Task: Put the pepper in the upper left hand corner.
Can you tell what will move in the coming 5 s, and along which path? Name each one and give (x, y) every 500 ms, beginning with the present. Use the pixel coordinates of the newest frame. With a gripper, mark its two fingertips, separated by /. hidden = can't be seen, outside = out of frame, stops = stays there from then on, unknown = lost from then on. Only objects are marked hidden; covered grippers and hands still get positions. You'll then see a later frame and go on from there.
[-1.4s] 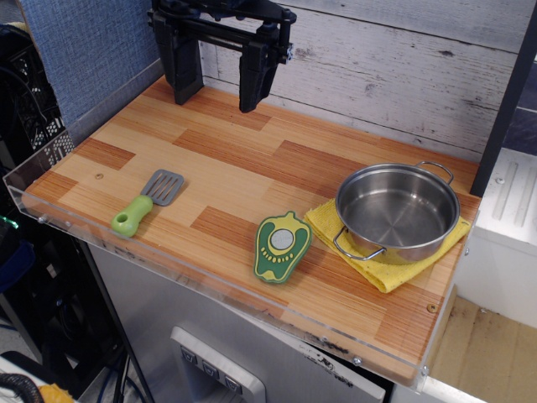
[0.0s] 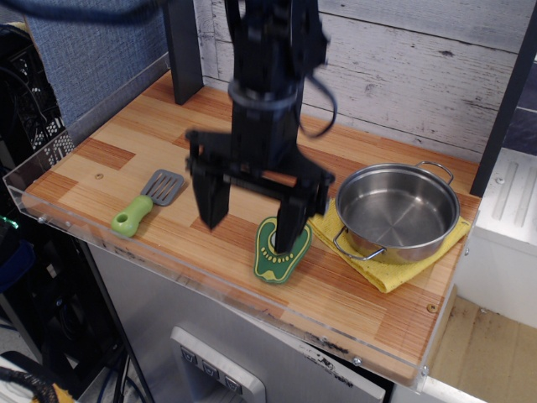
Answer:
green toy pepper half: (281, 248) (281, 248) (281, 248) (282, 245) (295, 238) hidden hidden hidden (191, 77) (147, 58) (208, 107)
black robot gripper: (211, 228)/(284, 251) (214, 235)/(285, 257) (227, 247)/(296, 268) (249, 264)/(311, 285) (267, 269)/(315, 285) (280, 267)/(305, 274) (255, 226)/(282, 233) (231, 186)/(258, 193) (168, 122)/(194, 127) (126, 101)/(149, 105) (188, 142)/(207, 146)

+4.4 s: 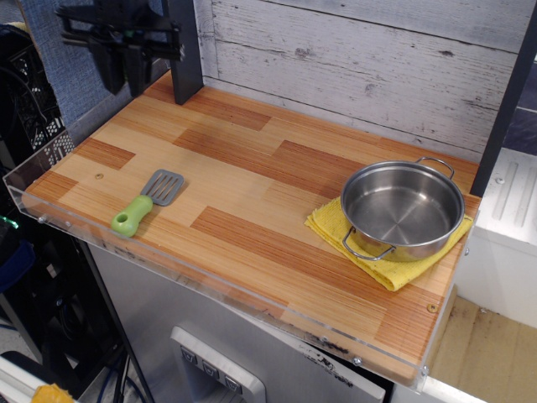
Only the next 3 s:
green toy pepper half: (134, 49) (196, 97) hidden (211, 127) stops
black robot gripper: (114, 92)/(137, 97) (176, 134)/(195, 138) (184, 150)/(203, 154) (172, 157)/(208, 164) (160, 113)/(218, 123) (168, 99)/(236, 112) (180, 107)/(250, 122)

